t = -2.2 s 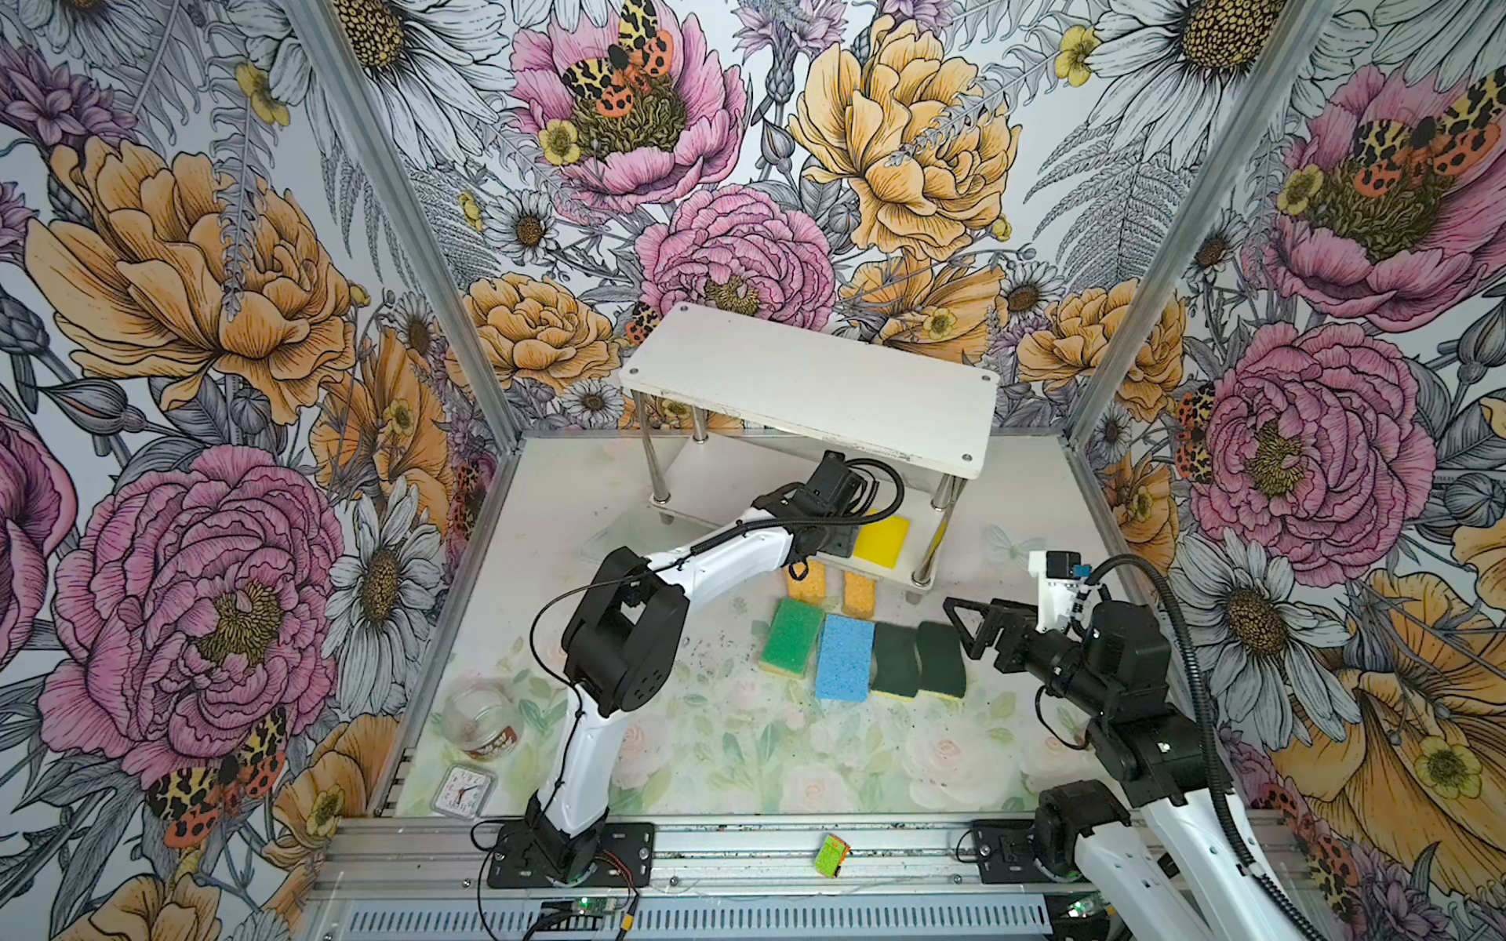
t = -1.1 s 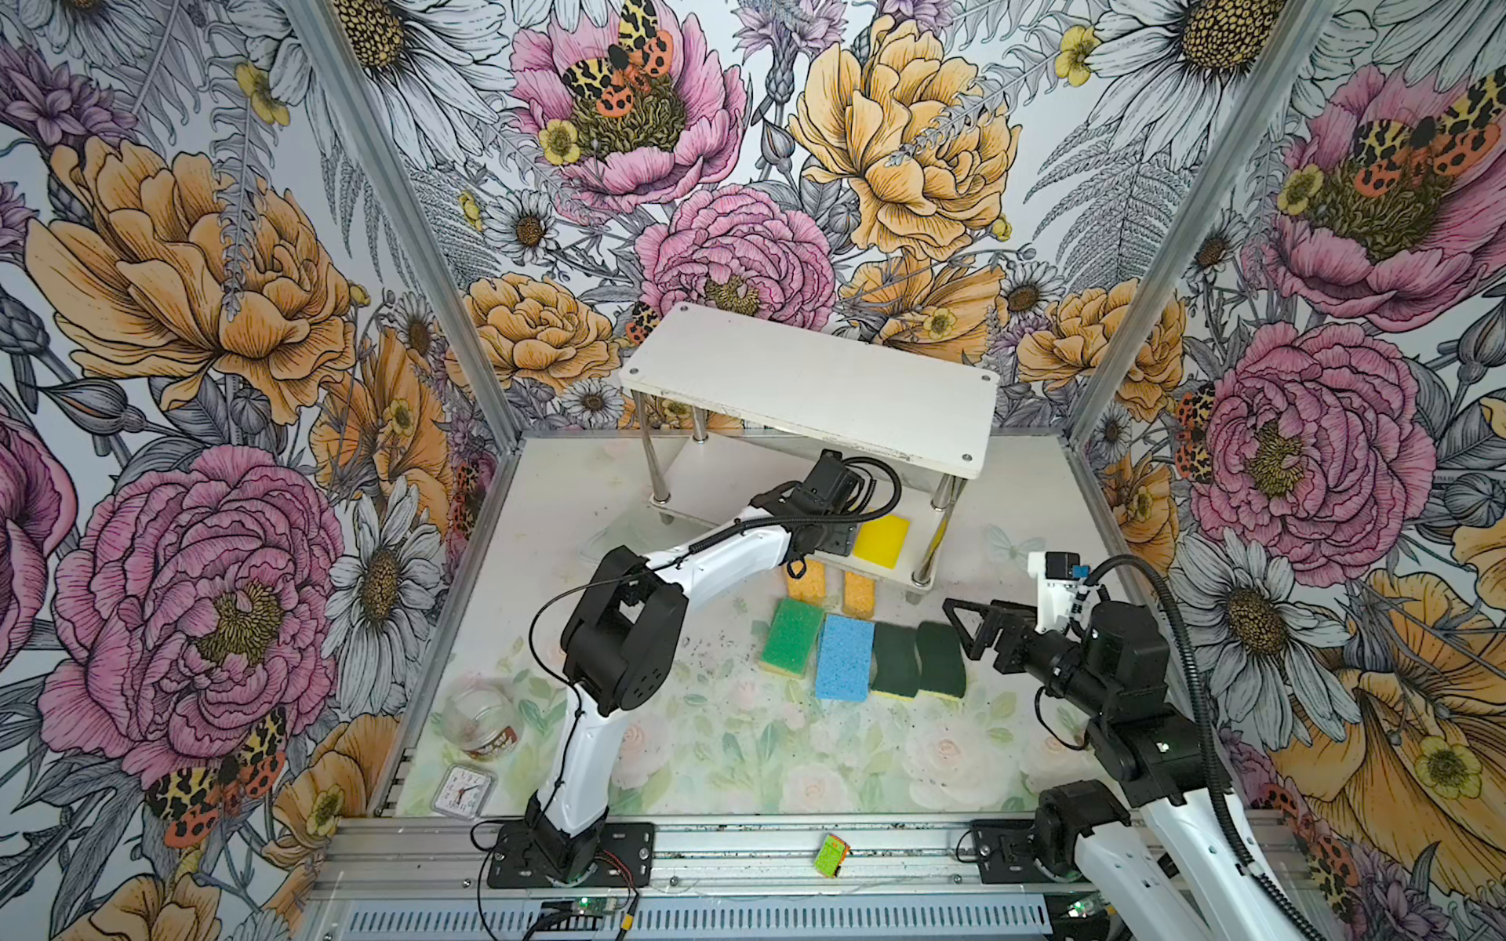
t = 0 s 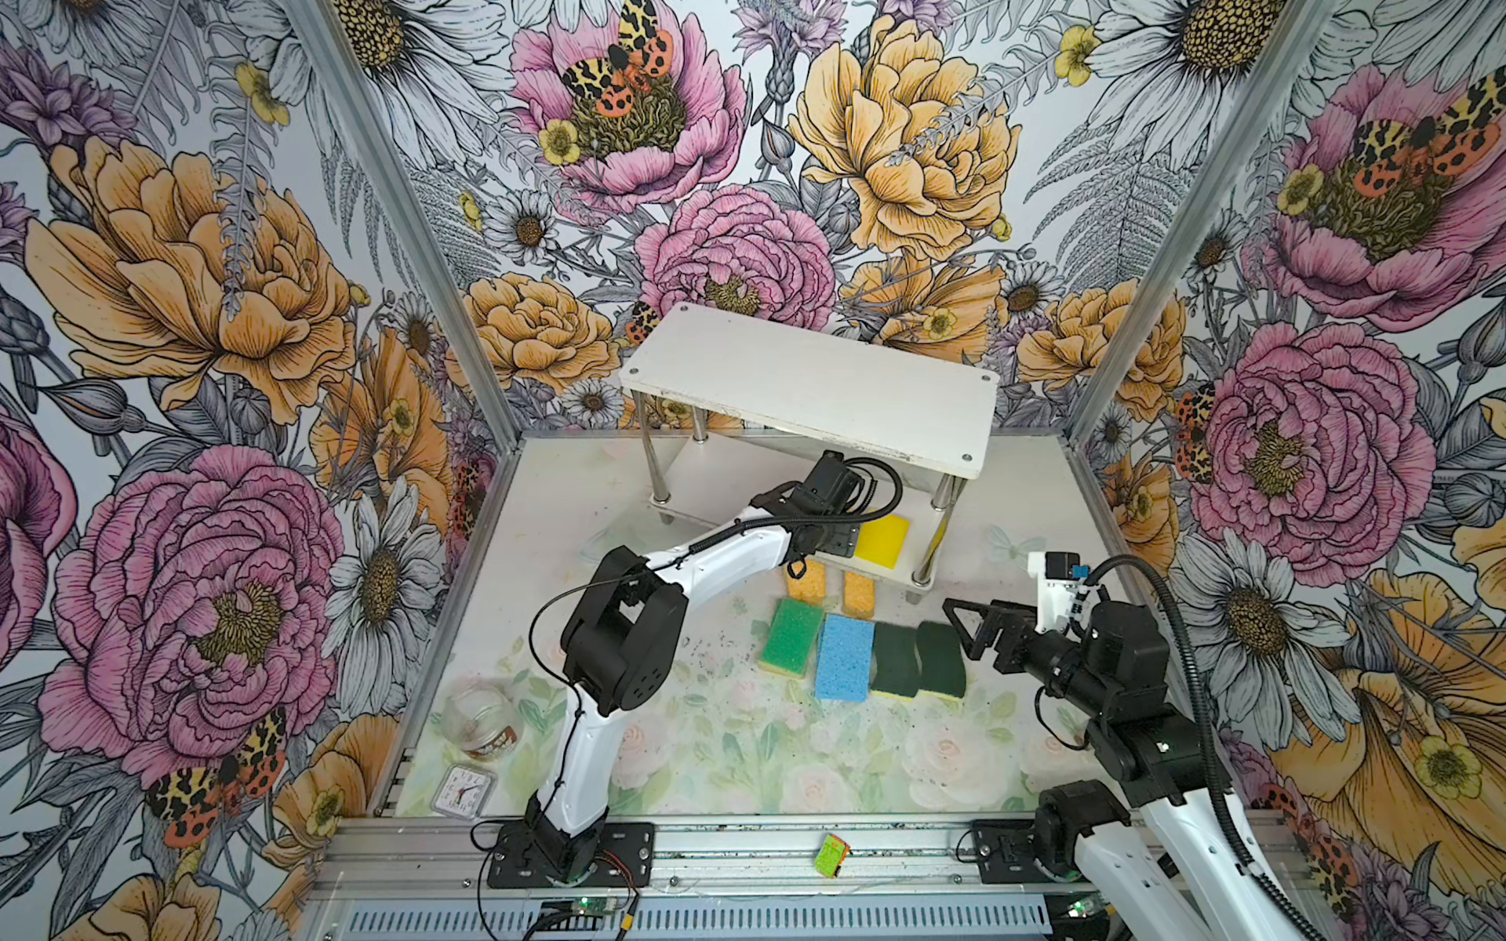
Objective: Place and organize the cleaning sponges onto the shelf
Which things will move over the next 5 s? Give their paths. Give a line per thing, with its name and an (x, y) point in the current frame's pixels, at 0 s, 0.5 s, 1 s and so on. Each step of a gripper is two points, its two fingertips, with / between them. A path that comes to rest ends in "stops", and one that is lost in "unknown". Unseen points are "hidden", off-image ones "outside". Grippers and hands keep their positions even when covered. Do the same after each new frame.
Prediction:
left gripper: (805, 508)/(859, 520) (802, 508)/(859, 520) (793, 512)/(849, 524) (773, 548)/(831, 560) (757, 590)/(816, 602) (764, 621)/(823, 630) stops

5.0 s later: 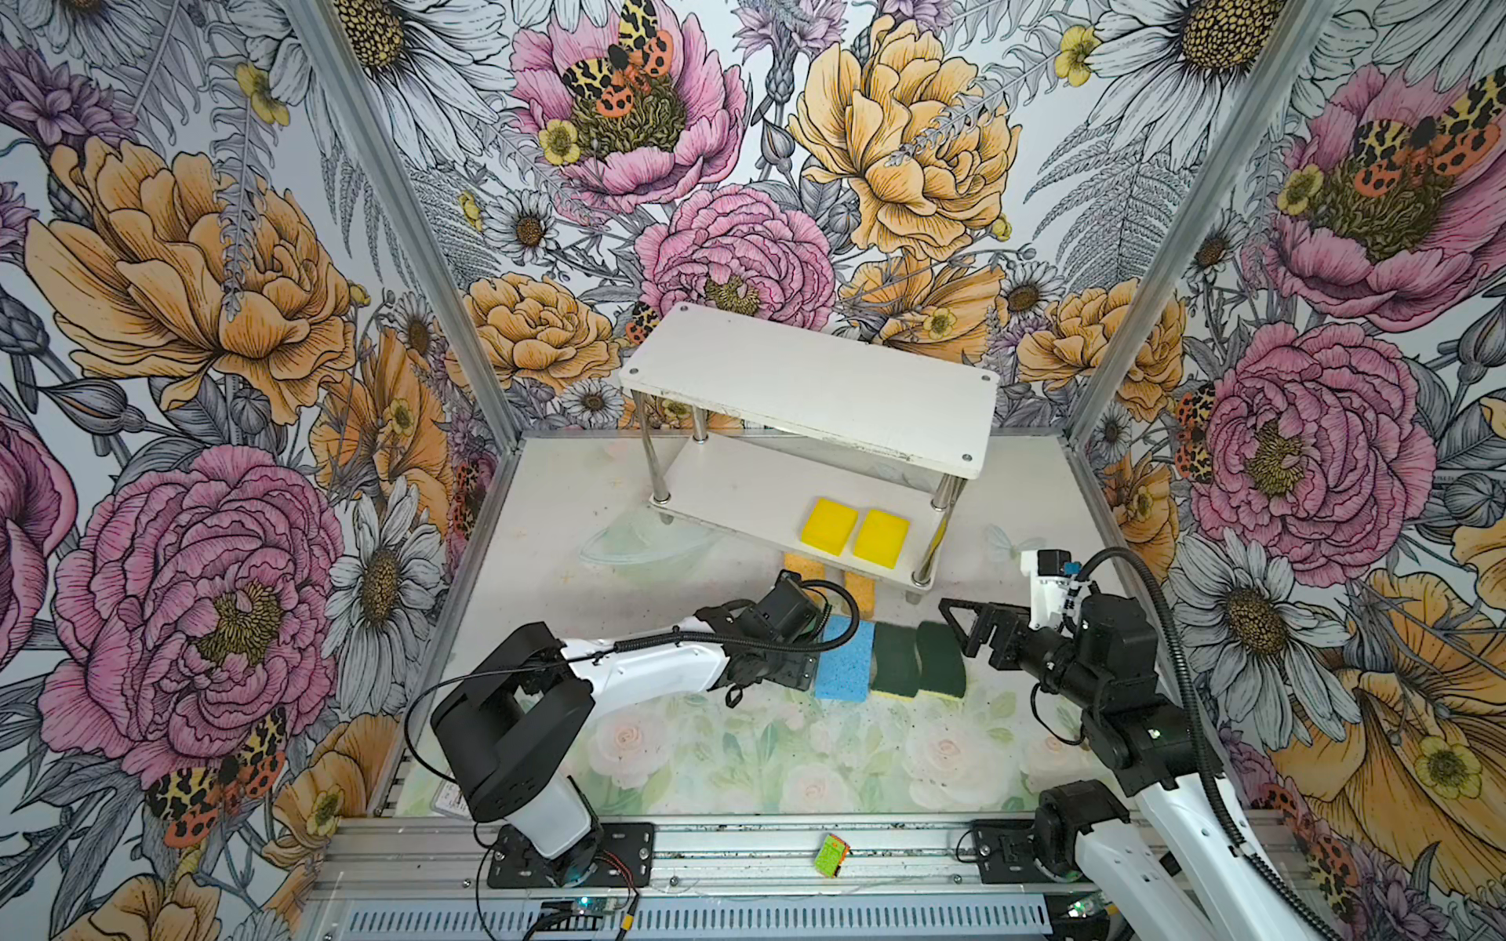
bright green sponge: (791, 635) hidden hidden hidden (789, 608) (773, 564) (758, 519) (765, 503) (774, 498) stops
left gripper: (767, 630)/(821, 640) (772, 628)/(817, 638) (772, 626)/(817, 635) (772, 622)/(815, 631) (768, 606)/(810, 616) (751, 561)/(794, 571) (737, 517)/(778, 526) (744, 501)/(784, 510) (753, 496)/(793, 505) stops

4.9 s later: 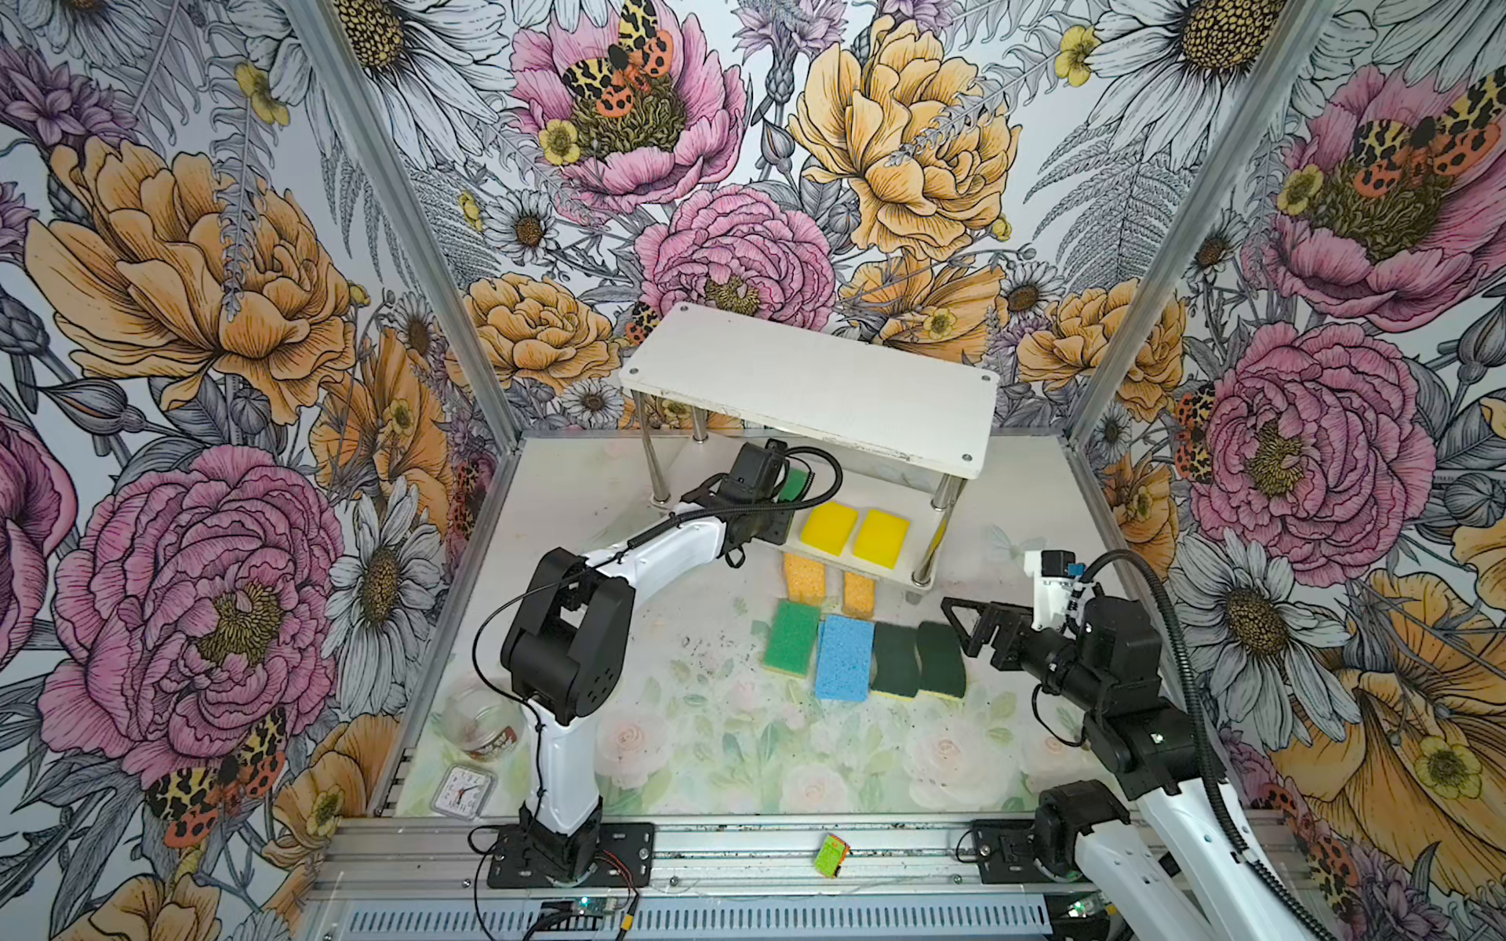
left gripper: (765, 494)/(805, 503) (765, 494)/(805, 503) (765, 495)/(805, 505) (764, 497)/(805, 506) (762, 499)/(805, 508) (754, 499)/(805, 510) (749, 499)/(803, 510) (739, 506)/(793, 518) (738, 560)/(795, 572) (749, 611)/(808, 623) (756, 623)/(813, 634)

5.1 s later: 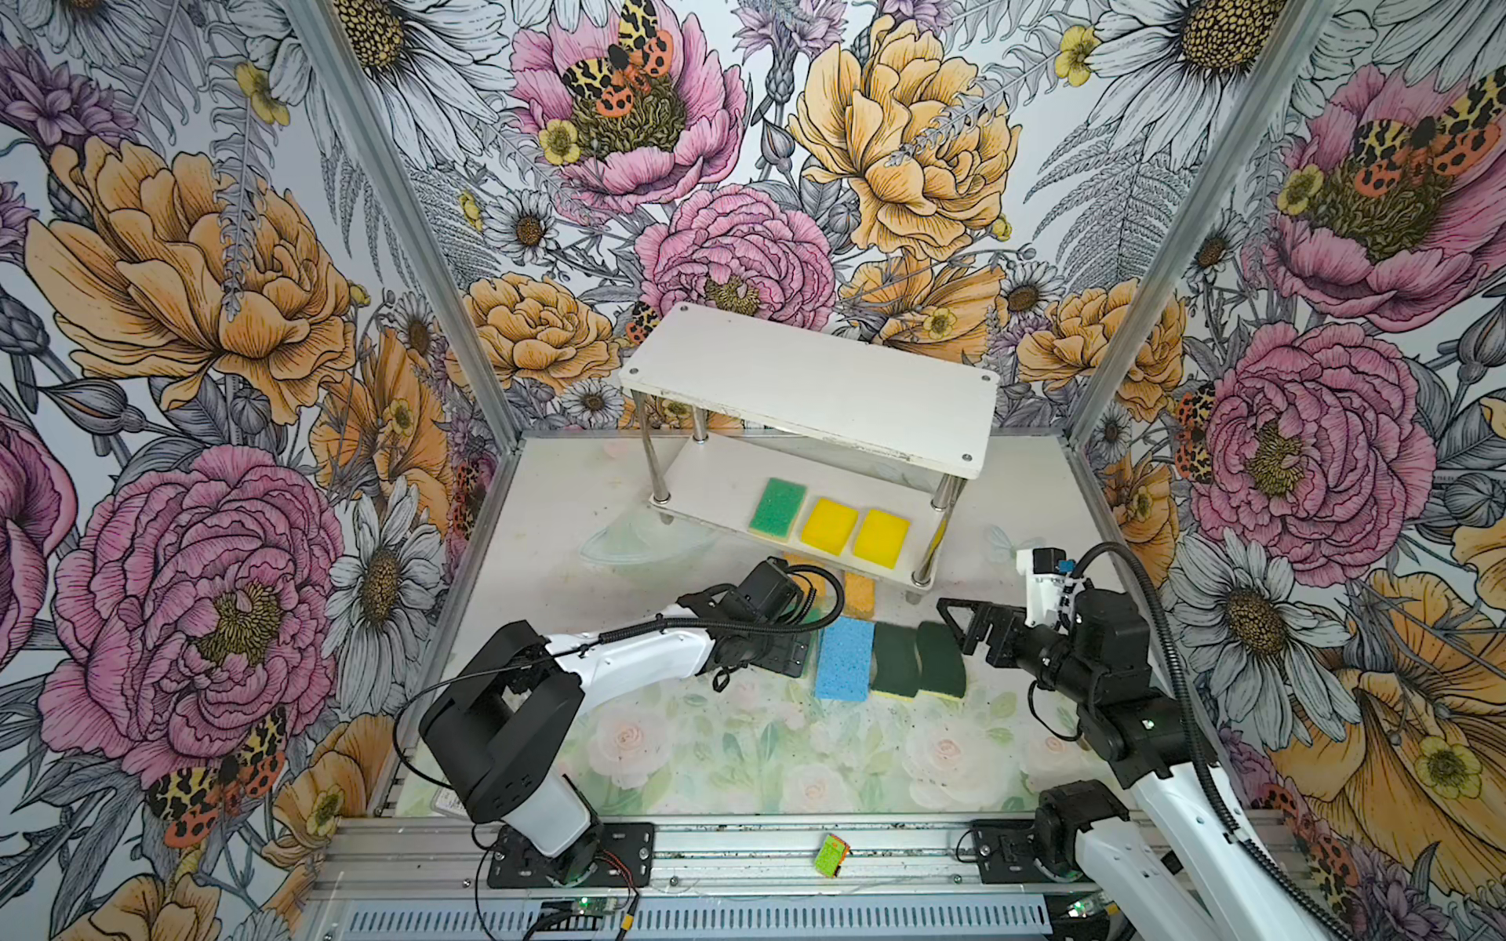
bright green sponge: (791, 638) (791, 638) (791, 638) (791, 638) hidden hidden hidden (734, 549) (716, 506) (724, 487) (730, 481)
left gripper: (758, 626)/(814, 638) (762, 630)/(819, 642) (765, 633)/(821, 645) (770, 632)/(820, 644) (775, 630)/(819, 641) (774, 626)/(816, 638) (753, 603)/(796, 615) (713, 548)/(755, 558) (695, 506)/(736, 516) (703, 487)/(743, 497) (709, 481)/(749, 490)

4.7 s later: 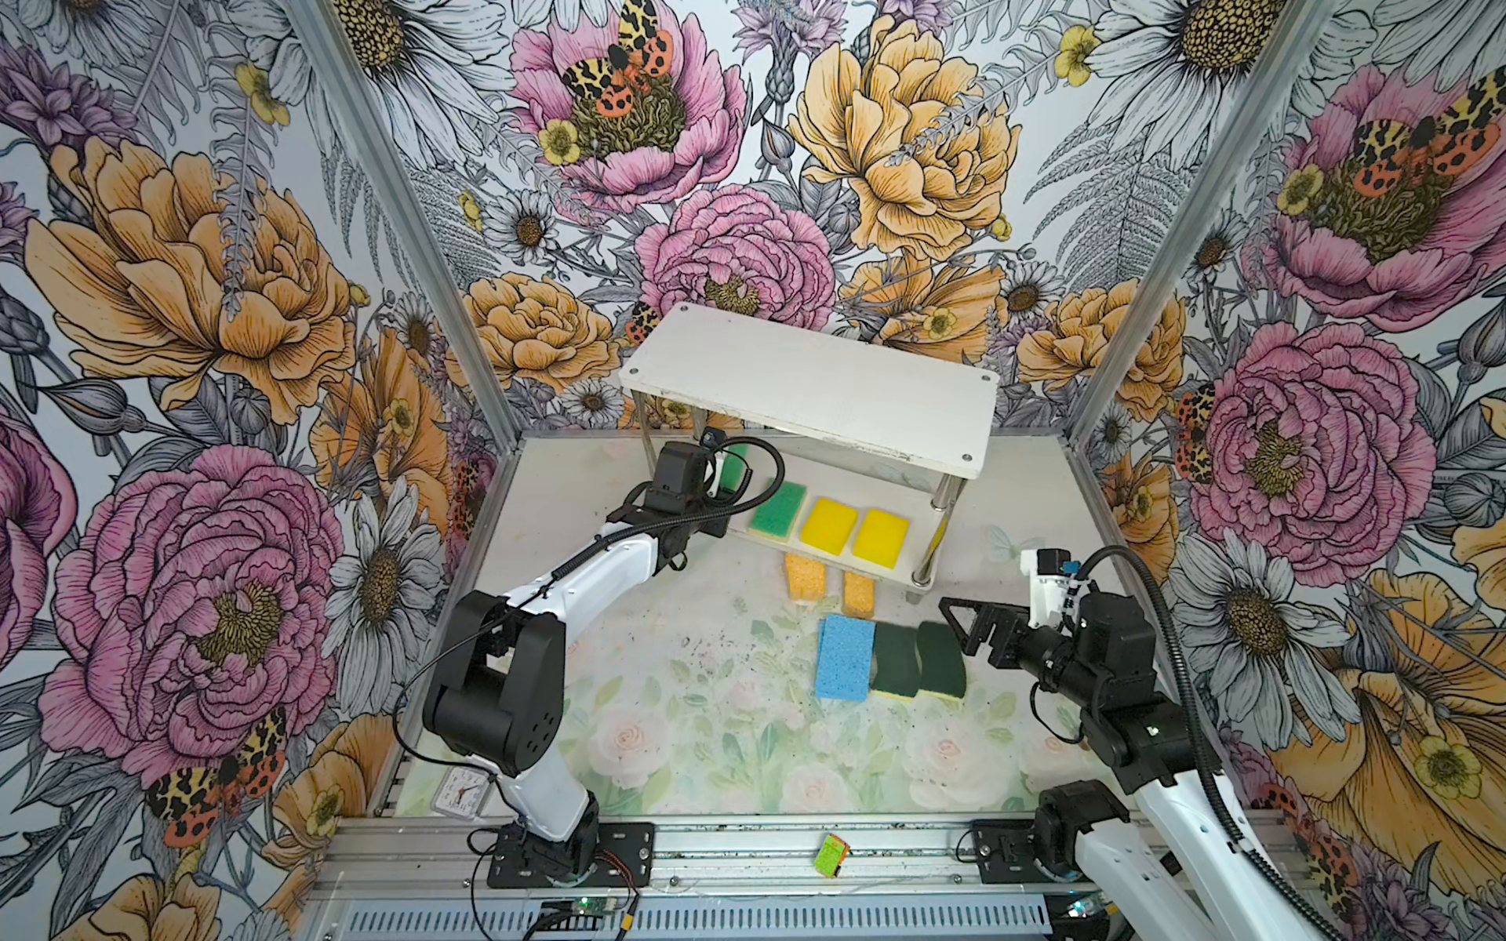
left gripper: (706, 480)/(746, 489) (711, 482)/(751, 491) (713, 482)/(753, 492) (712, 482)/(752, 492) (709, 484)/(751, 493) (705, 485)/(753, 495) (701, 485)/(755, 496) (701, 485)/(755, 496) (701, 485)/(755, 496) (697, 487)/(751, 498) (731, 550)/(787, 562)

